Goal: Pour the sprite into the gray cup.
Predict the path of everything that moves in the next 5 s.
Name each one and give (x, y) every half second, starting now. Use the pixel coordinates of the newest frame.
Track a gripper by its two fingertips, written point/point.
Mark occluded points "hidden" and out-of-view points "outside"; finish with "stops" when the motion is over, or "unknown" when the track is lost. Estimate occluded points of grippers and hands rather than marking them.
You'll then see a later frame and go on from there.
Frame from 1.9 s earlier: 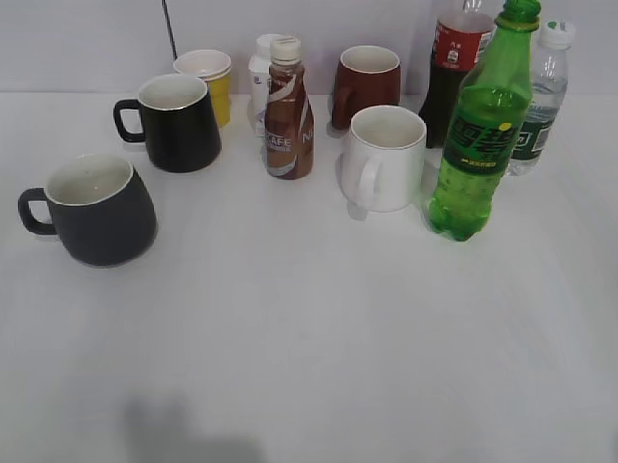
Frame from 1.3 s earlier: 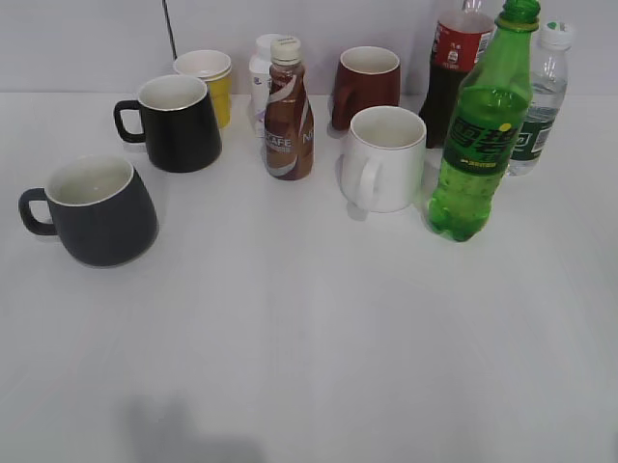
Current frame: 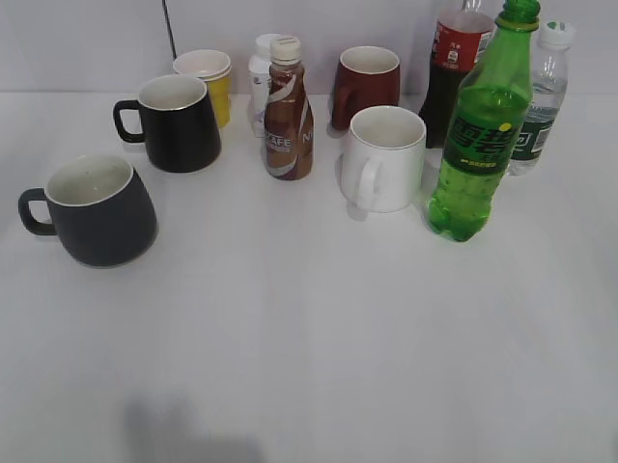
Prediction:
gray mug: (98, 210) (98, 210) (98, 210) (98, 210) (99, 204) (96, 185) (95, 185) (95, 187) (139, 214) (225, 214) (252, 203)
green Sprite bottle: (482, 131) (482, 131) (482, 131) (482, 131) (482, 131) (482, 131) (482, 131) (483, 130) (476, 134) (424, 92) (407, 83)
robot's left gripper: outside outside outside/(2, 224) (21, 200)/(48, 205) (44, 182)/(49, 183) (43, 150)/(48, 152) (42, 155)/(46, 157) (41, 154)/(46, 156) (85, 178)/(89, 181) (190, 160)/(194, 164) (204, 138)/(209, 142)
robot's right gripper: outside outside outside outside outside outside (606, 177)/outside (473, 176)/(533, 165) (434, 150)/(468, 142) (391, 130)/(421, 89) (397, 101)/(408, 46)

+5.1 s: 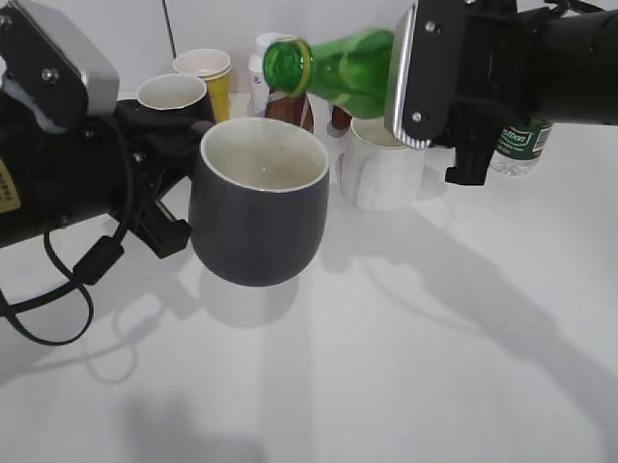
gray mug: (255, 201) (255, 203) (255, 205) (255, 207) (254, 213) (262, 226) (267, 233) (256, 225) (218, 193) (181, 161) (158, 152)
green Sprite bottle: (406, 84) (410, 91) (410, 91) (409, 88) (404, 70) (405, 71) (405, 73) (412, 72) (432, 68) (451, 63) (476, 65)
robot's left gripper: (208, 136)/(213, 140) (208, 137)/(212, 141) (208, 138)/(212, 142) (208, 140)/(212, 144) (207, 145)/(211, 150) (222, 157)/(226, 162) (222, 159)/(226, 164) (222, 161)/(225, 165) (210, 135)/(215, 139) (152, 108)/(157, 110) (84, 154)/(89, 155)
robot's right gripper: (401, 104)/(408, 49) (405, 103)/(403, 48) (406, 98)/(401, 43) (407, 96)/(400, 41) (404, 74)/(396, 18) (404, 74)/(395, 18) (406, 73)/(394, 18) (405, 72)/(394, 17) (403, 88)/(404, 32) (375, 50)/(416, 20) (461, 96)/(505, 85)

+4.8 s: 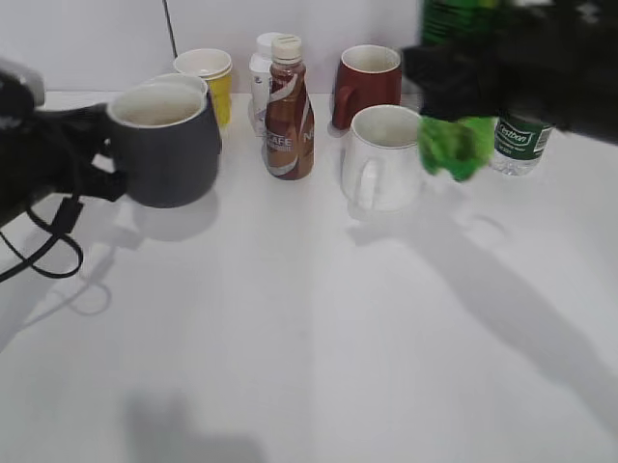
gray mug: (161, 144) (154, 162) (147, 180) (142, 194) stops
green Sprite bottle: (462, 61) (493, 69) (524, 77) (545, 94) (533, 143) stops
robot's left gripper: (99, 119)/(104, 121) (90, 166)/(94, 167) (71, 190)/(92, 196) (41, 193)/(65, 199) (30, 168)/(54, 175) outside/(10, 162) outside stops
robot's right gripper: (430, 62)/(474, 49) (458, 97)/(501, 85) (462, 95)/(506, 85) (494, 103)/(535, 98) (475, 165)/(523, 155) (491, 95)/(560, 79) outside outside stops

